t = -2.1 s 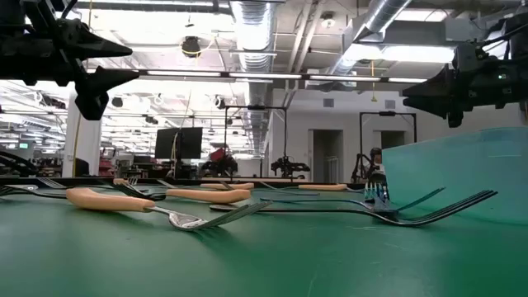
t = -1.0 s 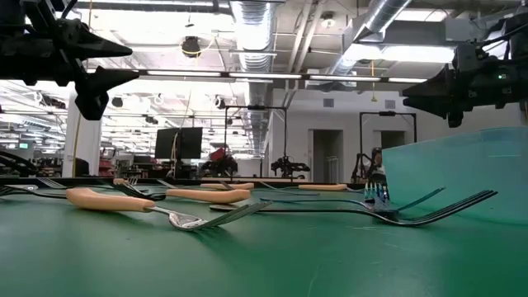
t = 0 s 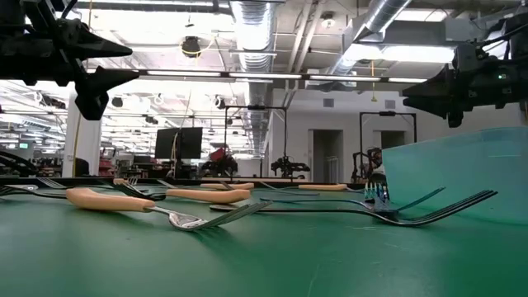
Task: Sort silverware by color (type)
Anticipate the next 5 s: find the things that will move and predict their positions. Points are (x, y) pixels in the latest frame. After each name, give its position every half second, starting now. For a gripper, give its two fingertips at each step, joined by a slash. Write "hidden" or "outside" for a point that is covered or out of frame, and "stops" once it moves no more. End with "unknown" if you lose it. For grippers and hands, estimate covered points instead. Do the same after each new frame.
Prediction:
robot's left gripper: (139, 73)/(133, 54) (140, 74)/(135, 55) (141, 75)/(136, 56) (143, 84)/(143, 66) (142, 87)/(144, 70) stops
robot's right gripper: (401, 96)/(402, 104) (401, 96)/(402, 104) (401, 96)/(402, 104) (401, 95)/(402, 104) (401, 93)/(402, 105) (406, 57)/(404, 71) outside outside outside (323, 27)/(328, 35) (263, 66)/(269, 74)

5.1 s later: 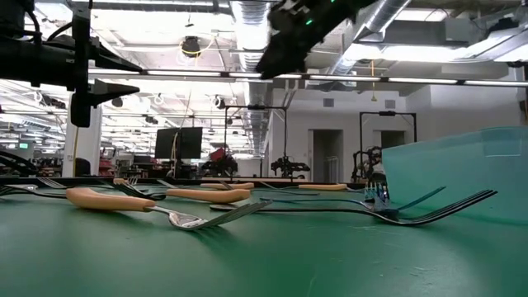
robot's left gripper: (141, 88)/(143, 72) (141, 88)/(143, 71) (141, 88)/(143, 71) (141, 88)/(143, 71) (141, 88)/(143, 71) (142, 87)/(144, 70) (142, 87)/(144, 70) (144, 69)/(142, 49) (170, 41)/(175, 27) (225, 87)/(229, 83) (206, 151)/(208, 150)
robot's right gripper: (250, 74)/(256, 80) (234, 131)/(240, 132) (236, 173)/(242, 171) (249, 171)/(255, 171) (288, 124)/(291, 124) (307, 146)/(310, 146) (301, 163)/(305, 162) (303, 142)/(307, 143) (301, 58)/(307, 64) (326, 16)/(332, 26) (331, 17)/(336, 28)

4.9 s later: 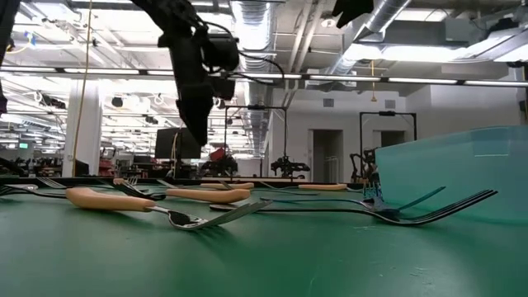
wooden-handled fork: (210, 186) (210, 186) (210, 186) (210, 186) (210, 186) (210, 186) (212, 181) (220, 142) (229, 70) hidden hidden
robot's left gripper: (204, 145)/(206, 143) (204, 170)/(206, 172) (200, 185)/(203, 189) (209, 173)/(211, 175) (207, 180)/(209, 181) (205, 189)/(206, 190) (207, 189)/(207, 189) (232, 134)/(232, 134) (242, 38)/(243, 37) outside outside
robot's right gripper: (331, 17)/(336, 28) (331, 17)/(336, 28) (331, 17)/(336, 28) (331, 17)/(336, 28) (330, 16)/(335, 27) (328, 15)/(333, 26) (327, 15)/(333, 26) (320, 1)/(324, 17) outside outside outside

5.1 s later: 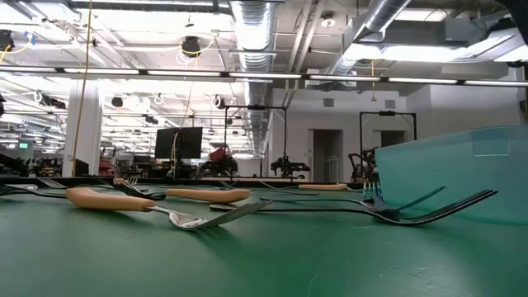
wooden-handled fork: hidden hidden hidden hidden hidden (394, 47) (436, 105) hidden hidden hidden hidden
robot's left gripper: outside outside outside outside (239, 6)/outside (235, 13)/(238, 1) (234, 15)/(237, 3) (232, 17)/(236, 6) (232, 18)/(235, 7) (228, 24)/(230, 13) (211, 39)/(211, 28)
robot's right gripper: outside outside outside outside (328, 13)/(328, 16) (398, 69)/(396, 72) (455, 134)/(451, 134) (488, 184)/(480, 182) (480, 208)/(471, 205) (490, 208)/(463, 202) (438, 140)/(425, 145)

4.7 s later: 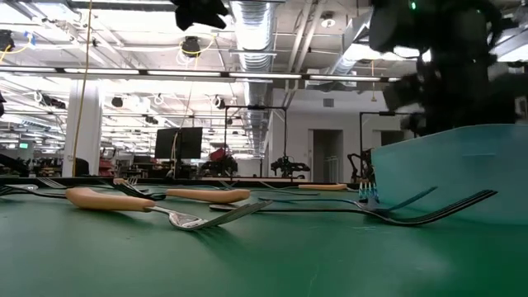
silver fork: (87, 186) (87, 186) (87, 186) (87, 186) (87, 186) (87, 186) (110, 169) (148, 140) (185, 68) (210, 18) (218, 10)
robot's left gripper: (225, 26)/(227, 14) (198, 58)/(201, 49) (197, 105)/(200, 99) (149, 139)/(148, 137) (119, 174)/(113, 176) (109, 190)/(103, 191) (106, 192)/(106, 192) (158, 136)/(158, 136) (209, 15)/(209, 15) outside outside
robot's right gripper: (469, 182)/(446, 181) (421, 123)/(415, 130) (410, 121)/(407, 128) (405, 120)/(402, 126) (395, 116)/(394, 123) (395, 116)/(394, 123) (395, 116)/(394, 123) (343, 86)/(346, 98) (280, 20)/(285, 37) outside/(225, 6) outside

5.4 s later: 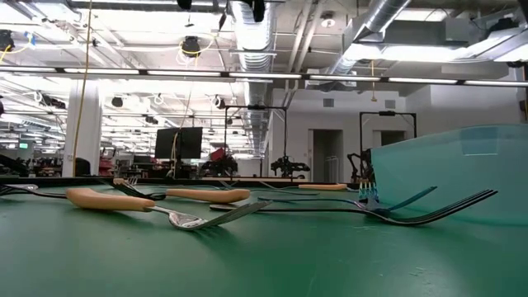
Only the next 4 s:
robot's left gripper: outside outside (179, 12)/(184, 5) outside outside outside outside outside outside

